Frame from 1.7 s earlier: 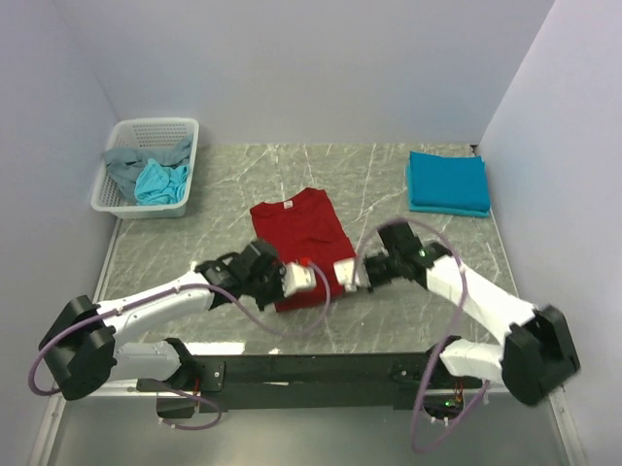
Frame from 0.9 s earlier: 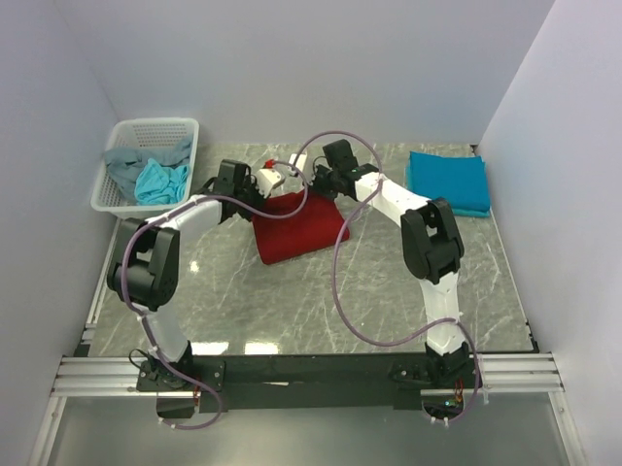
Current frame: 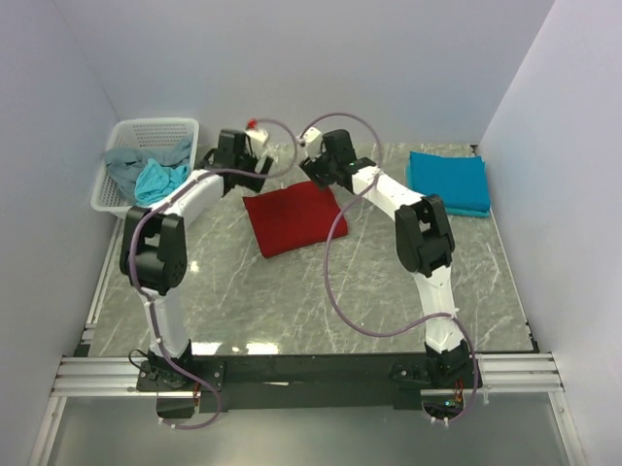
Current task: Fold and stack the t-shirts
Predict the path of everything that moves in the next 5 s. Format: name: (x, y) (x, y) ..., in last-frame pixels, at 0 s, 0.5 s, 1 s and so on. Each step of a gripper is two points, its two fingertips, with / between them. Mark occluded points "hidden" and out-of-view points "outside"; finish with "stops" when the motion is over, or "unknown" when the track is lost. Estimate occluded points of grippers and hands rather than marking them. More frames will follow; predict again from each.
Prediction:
red t-shirt: (295, 217) (296, 217) (295, 218) (301, 215) (336, 201) (374, 185) (394, 175) (419, 167) (421, 165) (425, 162) (431, 158)
robot's left gripper: (232, 168)/(258, 181) (208, 189)/(241, 198) (221, 230)/(250, 239) (227, 232)/(254, 241) stops
robot's right gripper: (316, 180)/(330, 167) (330, 187)/(345, 188) (315, 202)/(329, 204) (317, 211)/(317, 211) (365, 182)/(365, 182) (394, 169)/(394, 169) (412, 154)/(412, 154) (433, 143)/(433, 143) (435, 141)/(435, 141) (435, 139)/(435, 139) (441, 131)/(441, 131)

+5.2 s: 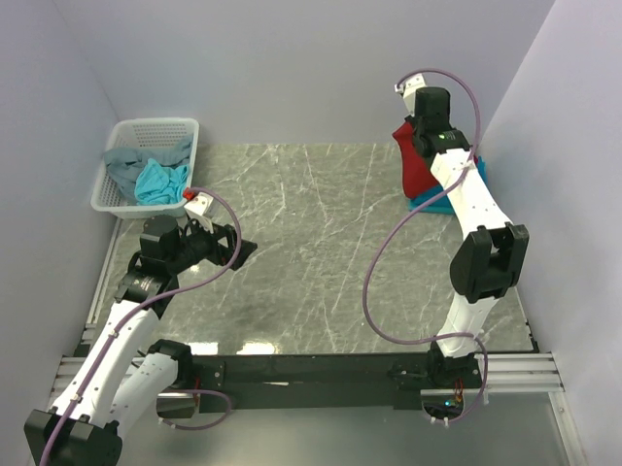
red t-shirt: (434, 156) (436, 158) (438, 160) (440, 162) (443, 161) (448, 163) (454, 174) stops
robot's right gripper: (443, 129)/(443, 129) (444, 128)/(444, 128) (453, 130)/(453, 130) (453, 136)/(453, 136) (457, 133)/(457, 133) (467, 136)/(467, 136) (471, 158)/(488, 149) (458, 151)/(480, 141) (455, 174)/(459, 172) (433, 197)/(436, 193) (472, 170)/(476, 168)

